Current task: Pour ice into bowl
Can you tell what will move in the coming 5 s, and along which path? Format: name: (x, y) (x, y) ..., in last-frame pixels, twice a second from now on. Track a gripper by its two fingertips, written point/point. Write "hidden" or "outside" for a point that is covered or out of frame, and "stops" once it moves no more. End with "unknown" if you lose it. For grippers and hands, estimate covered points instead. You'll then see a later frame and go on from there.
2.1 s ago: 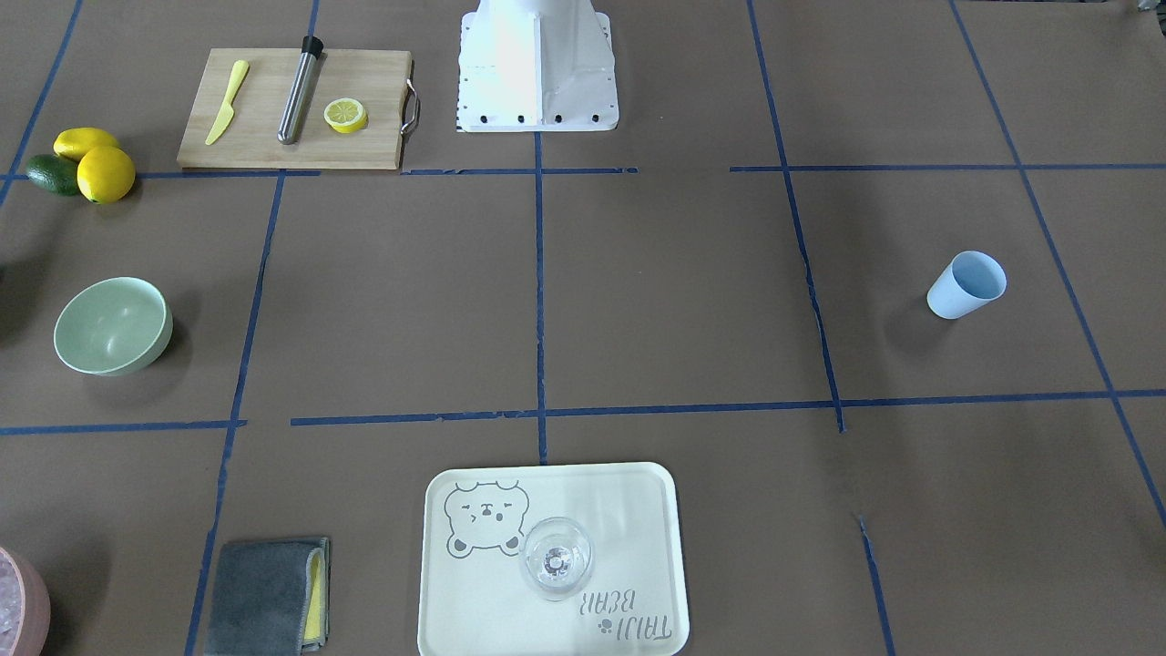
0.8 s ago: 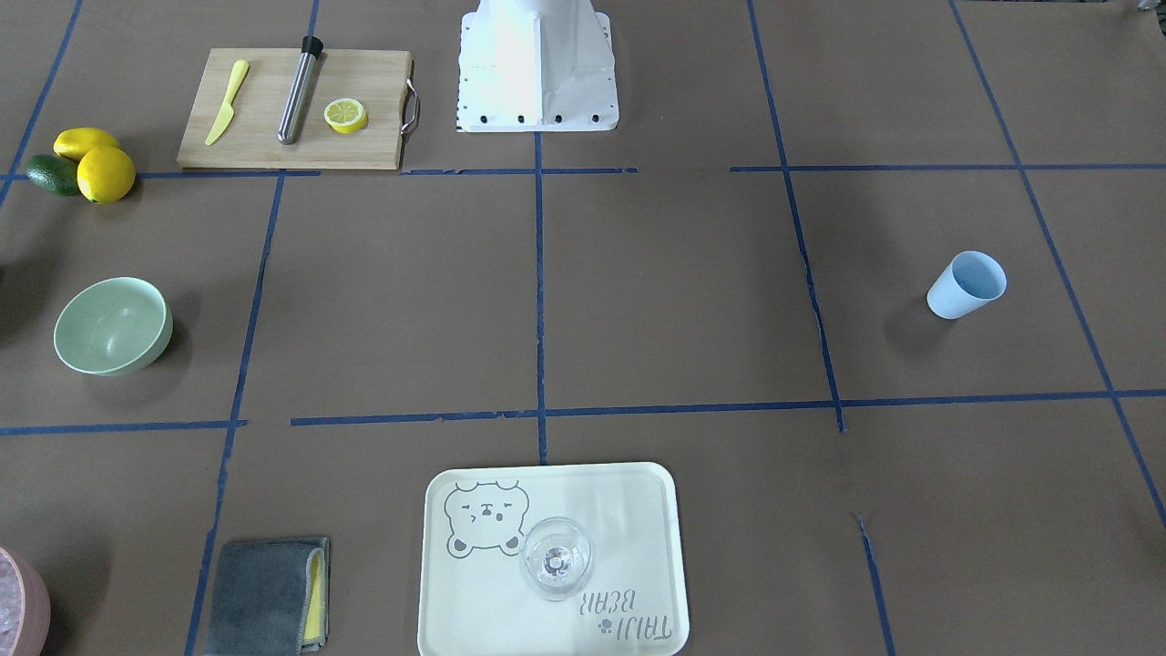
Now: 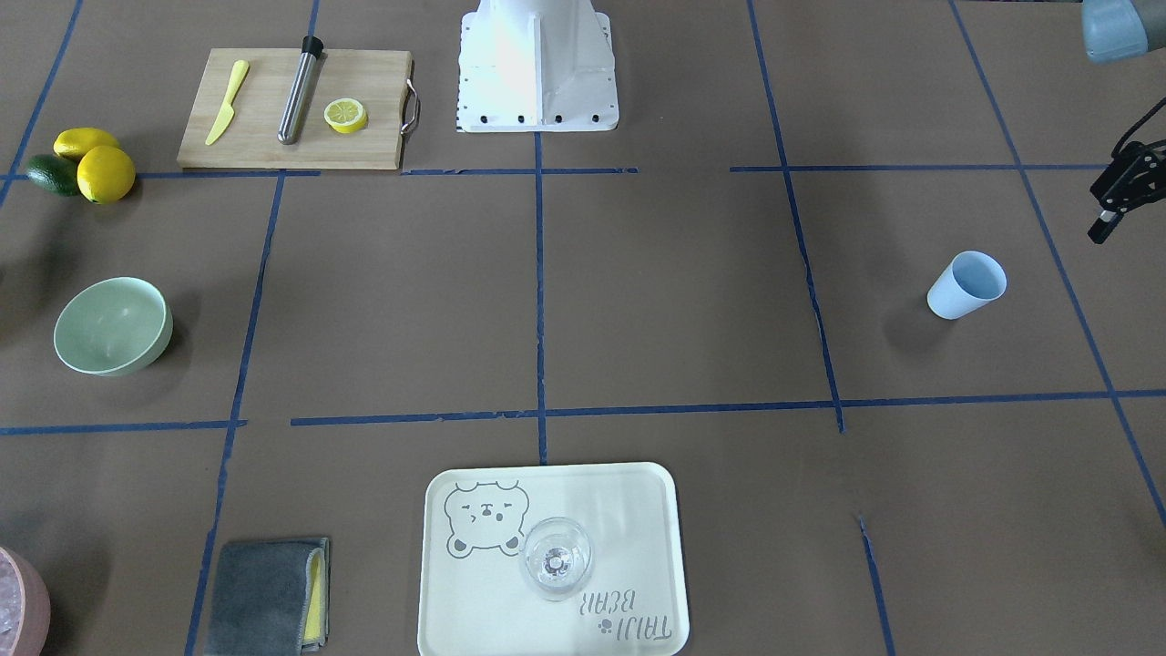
green bowl: (113, 326) (113, 326) (126, 323) (166, 312) (205, 302) (336, 279) (537, 247) (592, 247) (630, 250) (668, 253) (675, 252)
robot's left gripper: outside/(1098, 239) (1157, 230)/(1080, 218) (1157, 220)/(1079, 208) (1156, 217)/(1079, 205) (1130, 222)/(1054, 209) (1037, 225)/(971, 215) (1014, 227)/(948, 221) (999, 238)/(936, 239) (999, 251)/(939, 254) (968, 272)/(909, 273) (985, 280)/(925, 284)
robot's right gripper: outside (72, 329)/(7, 331) (99, 328)/(38, 331) (90, 331)/(77, 331) (137, 310)/(134, 310) (316, 287)/(314, 287) (503, 247)/(500, 247) (591, 254)/(588, 254) (615, 250)/(613, 250) (626, 253)/(624, 252) (628, 252)/(625, 252)

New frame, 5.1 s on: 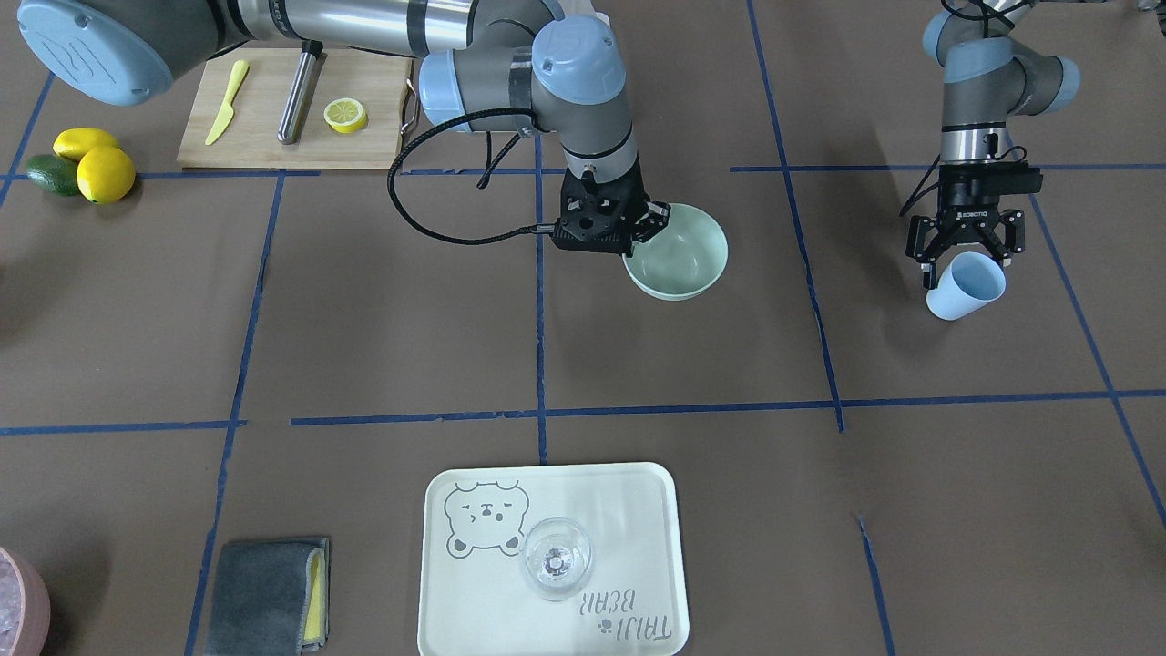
green bowl: (676, 251) (682, 253) (688, 254) (692, 260) (689, 281) stops
light blue cup: (966, 284) (984, 288) (1002, 291) (1017, 292) (1018, 287) (1002, 284) (985, 280) (924, 259) (852, 236) (832, 239) (812, 242)
robot's left gripper: (991, 284)/(930, 288) (996, 303)/(936, 308) (1005, 313)/(956, 315) (1042, 309)/(985, 308) (1043, 306)/(986, 304) (1025, 307)/(968, 303) (1024, 307)/(965, 304) (946, 285)/(891, 279) (863, 255)/(811, 249) (804, 253)/(751, 254) (831, 252)/(778, 265)
robot's right gripper: (628, 252)/(625, 251) (630, 252)/(628, 252) (637, 251)/(635, 250) (647, 265)/(645, 265) (651, 278)/(638, 277) (681, 273)/(619, 272) (605, 264)/(543, 267) (495, 258)/(436, 259) (473, 260)/(414, 260) stops

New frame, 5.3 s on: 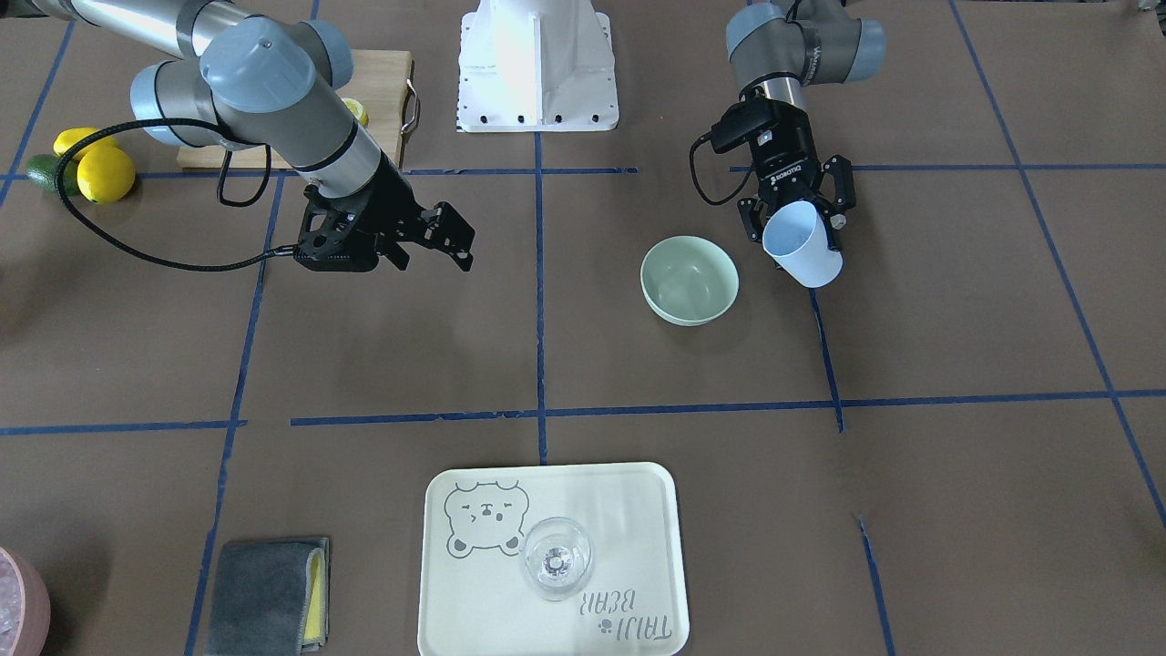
robot's left gripper: (836, 252)/(789, 269) (826, 249)/(792, 270) (816, 249)/(795, 269) (814, 246)/(804, 268) (815, 242)/(811, 265) (816, 241)/(814, 264) (817, 240)/(815, 264) (821, 236)/(825, 261) (821, 231)/(830, 256) stops

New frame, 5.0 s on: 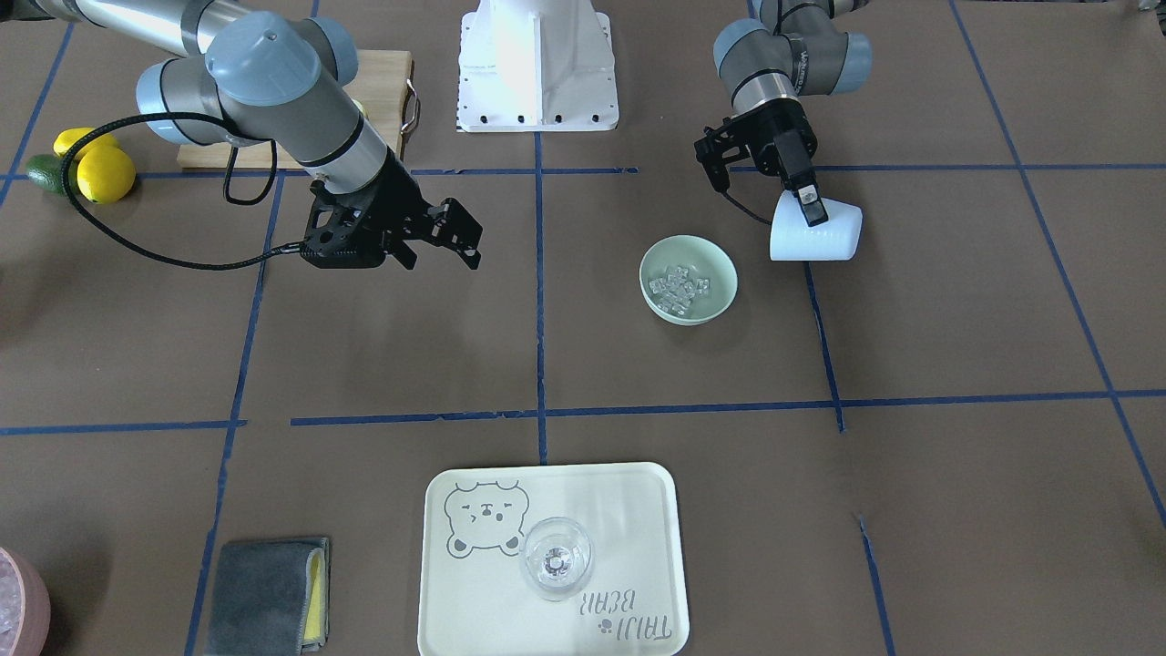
light blue cup: (814, 228) (801, 225) (788, 209) (775, 191) (784, 196) (804, 212) (853, 227) (896, 241) (928, 252) (960, 264) (988, 274)
robot's left gripper: (822, 225)/(828, 252) (813, 227)/(813, 249) (791, 200)/(782, 218) (784, 193)/(760, 206) (815, 216)/(776, 222) (839, 235)/(786, 233) (885, 252)/(828, 252) (932, 258)/(872, 258) (979, 259)/(920, 257) (992, 279)/(935, 275) (1004, 292)/(950, 287)
robot's right gripper: (475, 264)/(416, 265) (476, 263)/(417, 264) (480, 260)/(421, 261) (484, 260)/(425, 261) (493, 256)/(434, 258) (502, 253)/(443, 256) (548, 249)/(490, 251) (613, 261)/(554, 262) (677, 275)/(616, 274) (670, 283)/(624, 281) (652, 285)/(649, 285)

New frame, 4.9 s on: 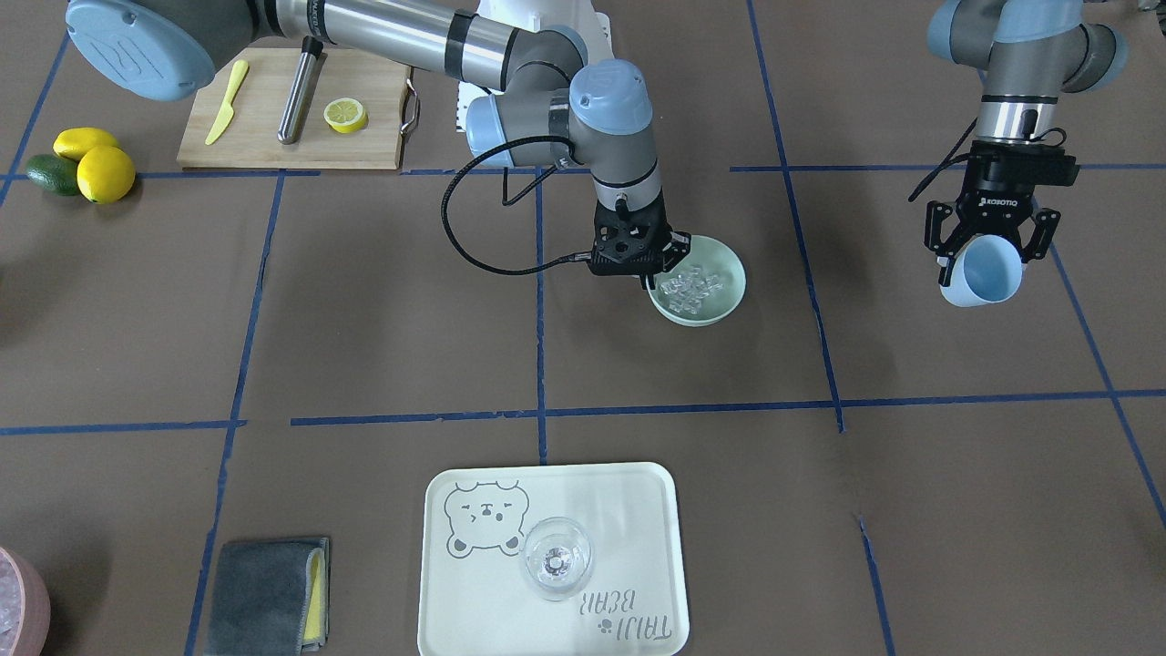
green bowl: (696, 281) (707, 284) (704, 273) (660, 267) (604, 263) (532, 256) (461, 249) (433, 245) (411, 241) (360, 244) (269, 256)
light blue cup: (982, 272) (1002, 281) (988, 282) (974, 282) (962, 281) stops
ice cubes: (689, 290) (697, 296) (695, 285) (654, 281) (600, 278) (531, 271) (462, 263) (436, 259) (415, 255) (368, 258) (282, 270)
robot's left gripper: (1001, 290)/(947, 285) (1017, 298)/(966, 297) (1010, 298)/(963, 300) (983, 292)/(938, 295) (978, 295)/(934, 297) (978, 295)/(935, 298) (992, 291)/(931, 295) (993, 288)/(932, 292) (995, 278)/(931, 280) (1008, 271)/(938, 272) (1077, 281)/(994, 285)
robot's right gripper: (653, 285)/(645, 285) (659, 289)/(656, 289) (653, 277)/(650, 277) (598, 266)/(595, 266) (553, 266)/(550, 266) (459, 253)/(456, 253) (410, 251)/(407, 250) (398, 249)/(395, 249) (376, 244)/(373, 244) (334, 233)/(331, 233) (268, 241)/(265, 241)

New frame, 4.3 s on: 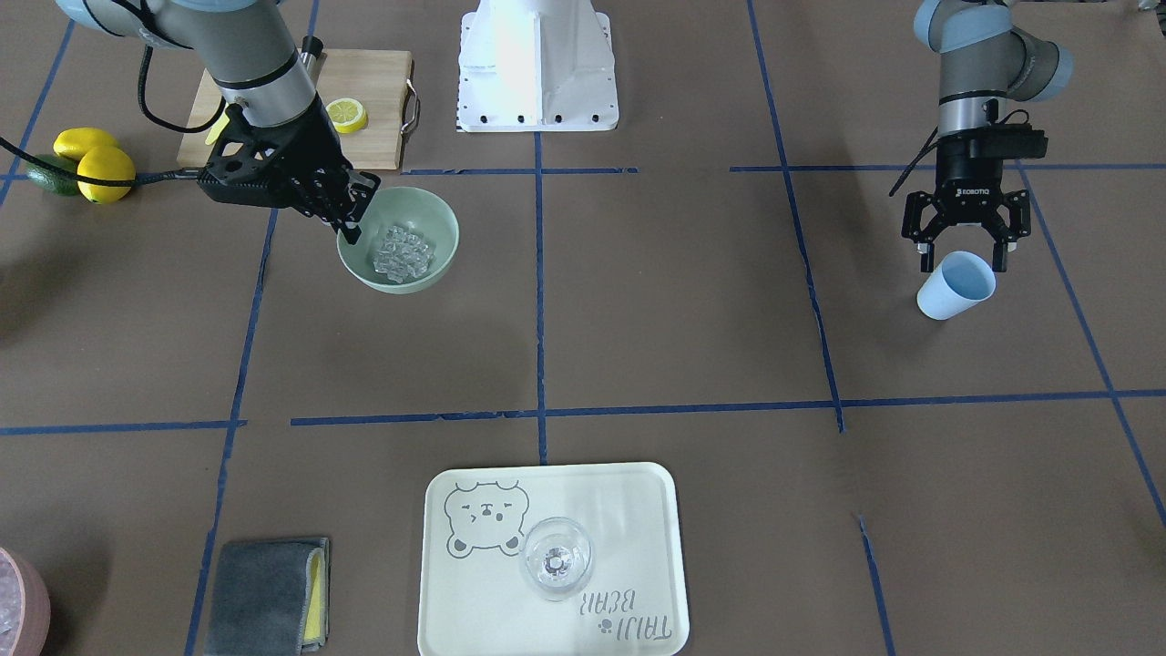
green bowl: (397, 239) (306, 251) (215, 264) (135, 276) (93, 284) stops
ice cubes: (403, 253) (316, 265) (230, 277) (155, 287) (114, 294) (109, 297) stops
robot's left gripper: (998, 272)/(931, 273) (1041, 276)/(965, 279) (1117, 287)/(1029, 292) outside/(1080, 309) outside/(1111, 311) outside/(1111, 304) outside/(1123, 278) outside outside outside outside
robot's right gripper: (354, 240)/(351, 239) (303, 233)/(299, 233) (193, 259)/(189, 259) (80, 283)/(77, 284) (52, 290)/(48, 290) (45, 289)/outside outside outside outside outside outside

